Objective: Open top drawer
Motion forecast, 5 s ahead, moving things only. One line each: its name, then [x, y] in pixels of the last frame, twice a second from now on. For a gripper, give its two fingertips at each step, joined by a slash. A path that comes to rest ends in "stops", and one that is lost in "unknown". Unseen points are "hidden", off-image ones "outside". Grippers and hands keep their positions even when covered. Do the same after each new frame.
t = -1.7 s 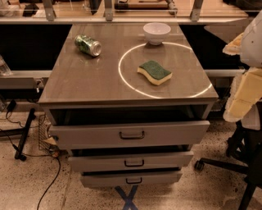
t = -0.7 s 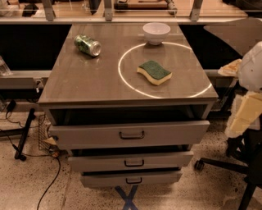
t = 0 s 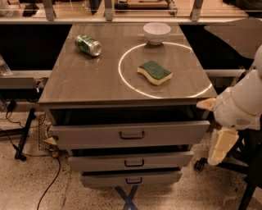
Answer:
grey drawer with black handle: [130, 129] [130, 129] [130, 129] [130, 129] [130, 129] [130, 132] [130, 138] [130, 139] [131, 141] stops
robot gripper: [198, 105]/[212, 163] [184, 115]/[198, 170] [174, 119]/[186, 168] [166, 119]/[175, 162] [158, 119]/[163, 156] [158, 126]/[162, 149] [162, 138]/[165, 150] [164, 139]/[167, 150] [169, 144]/[172, 154] [175, 142]/[179, 157] [180, 140]/[186, 159]

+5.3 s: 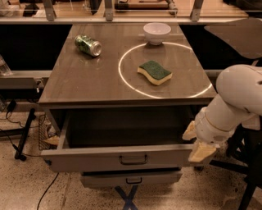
grey drawer with black handle: [131, 141] [131, 141] [131, 141] [131, 141] [131, 141] [131, 142] [131, 147] [132, 154] [132, 160] [133, 166] [133, 167]
robot gripper: [184, 138]/[191, 160] [178, 142]/[181, 147] [171, 137]/[174, 141] [165, 135]/[168, 139] [163, 138]/[165, 142] [165, 142]/[168, 146] [175, 151]/[178, 156] [185, 161]/[188, 167] [190, 170]/[194, 176] [197, 178]/[200, 184] [196, 180]/[200, 186]

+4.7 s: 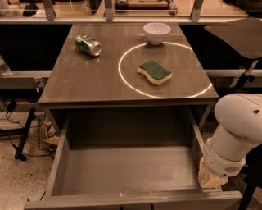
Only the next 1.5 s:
robot gripper: [199, 181]/[203, 187] [195, 180]/[199, 186] [188, 174]/[192, 180] [178, 161]/[182, 166]

